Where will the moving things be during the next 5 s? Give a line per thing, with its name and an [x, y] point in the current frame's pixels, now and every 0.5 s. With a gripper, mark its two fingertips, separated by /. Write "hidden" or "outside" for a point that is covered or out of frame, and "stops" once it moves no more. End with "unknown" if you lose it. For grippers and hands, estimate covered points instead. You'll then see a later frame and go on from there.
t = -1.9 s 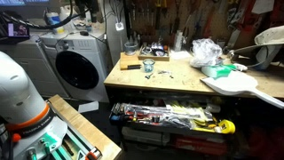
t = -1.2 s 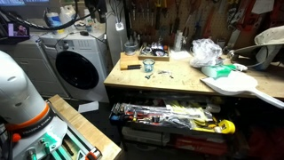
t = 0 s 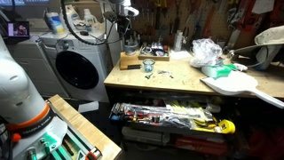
clear plastic container: [130, 48] [130, 48] [130, 48] [130, 48] [130, 48] [130, 48] [130, 45] [132, 43] stops
gripper: [127, 45]/[121, 40] [129, 46]/[124, 42] [129, 48]/[125, 44] [132, 54]/[127, 50] [133, 54]/[129, 50] [133, 54]/[132, 52] [137, 50]/[137, 50] [134, 43]/[134, 43] [132, 39]/[132, 39] [133, 42]/[132, 42] [134, 44]/[133, 44]

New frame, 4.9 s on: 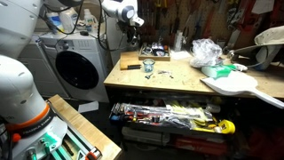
clear plastic container: [132, 45] [132, 45] [132, 46] [132, 46] [132, 46] [132, 46] [132, 46] [132, 45] [130, 47] [127, 51] [127, 56]
gripper: [134, 44]/[133, 44] [135, 44]/[133, 40] [136, 44]/[132, 39] [135, 47]/[132, 43] [135, 48]/[132, 44] [135, 48]/[133, 47] [134, 47]/[134, 47] [135, 43]/[134, 43] [133, 46]/[133, 46] [131, 49]/[130, 49] [131, 56]/[130, 55]

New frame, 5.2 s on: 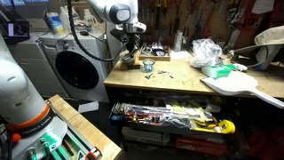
small blue-green glass cup: [149, 65] [149, 65] [149, 65] [149, 65] [149, 65] [149, 65] [149, 65] [150, 62] [149, 54] [140, 51] [132, 48]
gripper: [132, 58]/[132, 57] [132, 58]/[132, 58] [133, 59]/[132, 57] [139, 56]/[135, 50] [147, 61]/[144, 53] [149, 67]/[148, 59] [150, 68]/[150, 64] [152, 64]/[151, 63] [150, 55]/[150, 54] [139, 42]/[138, 41] [127, 41]/[127, 40]

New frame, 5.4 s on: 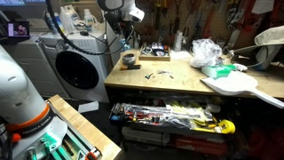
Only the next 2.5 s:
small blue-green glass cup: [125, 45] [126, 51] [127, 55] stops
gripper: [128, 44]/[127, 43] [128, 51]/[127, 50] [130, 53]/[129, 52] [131, 55]/[131, 54] [133, 55]/[130, 51] [134, 51]/[128, 44]

